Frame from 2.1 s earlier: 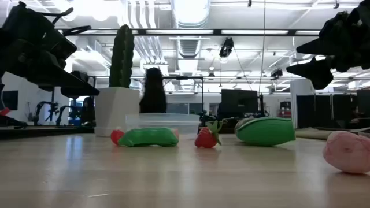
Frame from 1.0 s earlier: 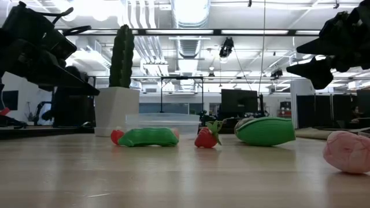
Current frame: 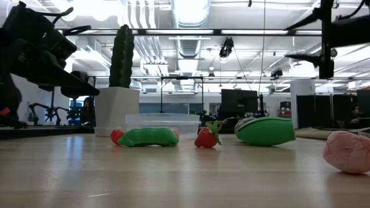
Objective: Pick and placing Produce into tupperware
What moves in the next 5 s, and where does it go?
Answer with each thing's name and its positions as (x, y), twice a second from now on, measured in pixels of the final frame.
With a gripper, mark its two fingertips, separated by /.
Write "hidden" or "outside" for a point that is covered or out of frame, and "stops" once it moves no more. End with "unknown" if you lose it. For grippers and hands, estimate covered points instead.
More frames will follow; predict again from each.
right gripper: (284, 30)/(284, 56) (272, 6)/(279, 27) (275, 58)/(285, 65) outside outside outside outside outside outside outside outside

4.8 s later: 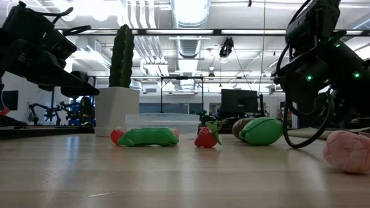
red toy apple: hidden hidden hidden (228, 54) (200, 88) (183, 109) (180, 124) stops
left gripper: (99, 92)/(96, 94) (99, 92)/(96, 94) (99, 92)/(96, 94) (99, 92)/(96, 94) (99, 92)/(96, 94) (99, 92)/(96, 94) (99, 92)/(96, 94) (99, 92)/(96, 94) (105, 81)/(102, 83) (107, 60)/(106, 68) (102, 25)/(107, 57)
right gripper: outside outside outside (222, 49)/(231, 62) (195, 89)/(203, 93) (180, 113)/(186, 112) (187, 92)/(191, 92) (199, 84)/(208, 95) (206, 89)/(213, 97) (213, 99)/(215, 103) (198, 104)/(207, 111)

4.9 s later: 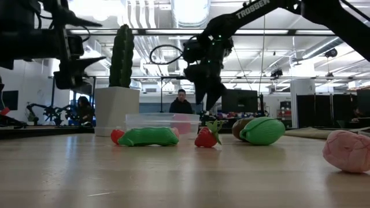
left gripper: (102, 25)/(106, 57) (103, 24)/(107, 55) (104, 22)/(108, 53) (106, 23)/(110, 53) (108, 28)/(111, 57) (109, 35)/(111, 64) (111, 42)/(110, 70) stops
right gripper: (198, 105)/(207, 112) (201, 104)/(207, 108) (205, 104)/(207, 104) (197, 97)/(203, 102) (186, 94)/(197, 103) (183, 101)/(195, 108) (179, 107)/(192, 114) (177, 114)/(190, 120) (176, 120)/(190, 125) stops

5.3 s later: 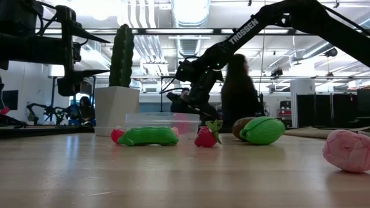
right gripper: (174, 121)/(188, 127) (173, 118)/(188, 126) (176, 114)/(190, 118) (176, 113)/(191, 118) (177, 113)/(191, 118) (178, 114)/(192, 119) (180, 115)/(192, 119) (181, 117)/(193, 120) (180, 123)/(192, 125) (180, 128)/(190, 131) (180, 128)/(190, 131)

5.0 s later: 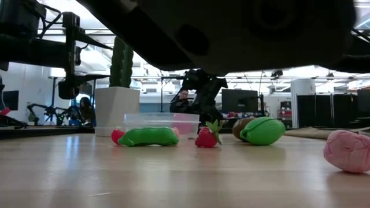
small green toy vegetable: hidden hidden hidden hidden hidden hidden (177, 107) (168, 97) (169, 103) (161, 113) (149, 123)
right gripper: (180, 128)/(190, 131) (180, 128)/(190, 131) (179, 128)/(190, 131) (179, 128)/(189, 131) (180, 128)/(189, 130) (181, 126)/(190, 129) (176, 111)/(184, 115) (164, 94)/(171, 102) (164, 100)/(174, 106) (158, 100)/(170, 108) (149, 97)/(164, 108)

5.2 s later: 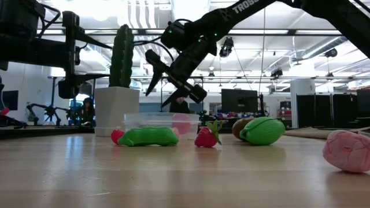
brown toy kiwi: (246, 129) (246, 129) (246, 129) (246, 129) (247, 129) (246, 129) (243, 125) (213, 96) (190, 87) (182, 103) (175, 119)
left gripper: (113, 48)/(111, 75) (114, 49)/(111, 76) (114, 49)/(112, 76) (115, 48)/(112, 75) (115, 48)/(113, 75) (115, 48)/(113, 75) (115, 49)/(113, 75) (115, 46)/(113, 72) (108, 46)/(108, 71) (97, 50)/(99, 73) (85, 53)/(90, 74)
right gripper: (145, 96)/(161, 107) (189, 94)/(206, 100) (233, 92)/(250, 92) (238, 118)/(256, 115) (238, 132)/(257, 128) (240, 138)/(254, 134) (239, 133)/(250, 129) (207, 99)/(221, 99) (196, 81)/(209, 82) (211, 85)/(220, 85) (227, 89)/(231, 87)

